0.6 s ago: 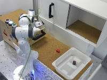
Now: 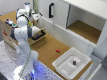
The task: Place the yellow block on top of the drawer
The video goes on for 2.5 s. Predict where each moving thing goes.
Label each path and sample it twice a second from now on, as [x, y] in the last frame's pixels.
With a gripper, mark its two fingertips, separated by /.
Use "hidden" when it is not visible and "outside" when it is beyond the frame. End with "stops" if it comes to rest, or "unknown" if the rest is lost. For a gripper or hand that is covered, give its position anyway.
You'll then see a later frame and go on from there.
gripper: [31, 22]/[29, 23] [28, 16]/[26, 17] [27, 17]/[25, 18] [28, 15]/[24, 17] [28, 12]/[23, 15] [29, 13]/[24, 16]

